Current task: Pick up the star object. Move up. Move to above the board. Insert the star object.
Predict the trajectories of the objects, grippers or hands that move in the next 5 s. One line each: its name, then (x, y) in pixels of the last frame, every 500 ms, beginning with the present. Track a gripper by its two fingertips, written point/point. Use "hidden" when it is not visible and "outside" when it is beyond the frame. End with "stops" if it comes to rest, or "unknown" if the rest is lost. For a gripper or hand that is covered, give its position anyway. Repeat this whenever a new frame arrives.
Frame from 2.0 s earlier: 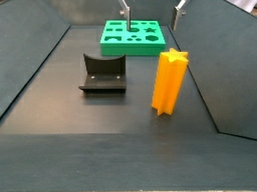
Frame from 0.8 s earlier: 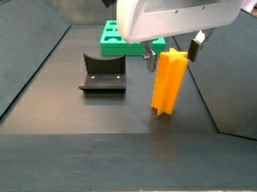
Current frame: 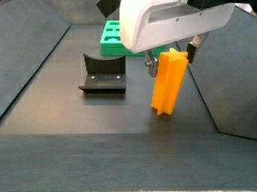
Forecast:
orange star peg: (169, 82) (169, 82) (173, 81) (170, 80) (169, 81) (171, 61) (164, 36) (160, 13) (151, 1) (147, 0) hidden
gripper: (155, 74)/(186, 62) (153, 78)/(183, 65) (162, 75)/(175, 69) (159, 74)/(173, 69) (157, 73)/(171, 68) (160, 52)/(176, 48) (152, 24)/(169, 20) outside outside outside outside

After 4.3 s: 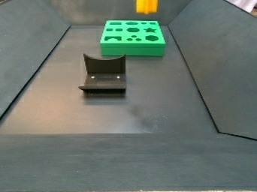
orange star peg: (147, 0) hidden hidden hidden hidden (140, 1) (142, 3) (146, 6) (149, 8) (150, 10) (151, 12)

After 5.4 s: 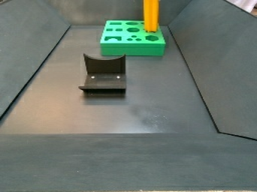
orange star peg: (151, 12) (151, 12) (151, 12) (150, 13) (149, 14) (149, 16) (149, 17) (149, 18) (148, 20) (149, 22) (150, 22)
gripper: outside/(157, 0) outside/(157, 0) outside/(157, 0) (147, 1)/(156, 1) (147, 5)/(155, 5) (147, 9)/(155, 9) (147, 9)/(155, 10) (147, 11)/(155, 12) (145, 13)/(154, 14) (148, 16)/(157, 17) (148, 16)/(156, 17)

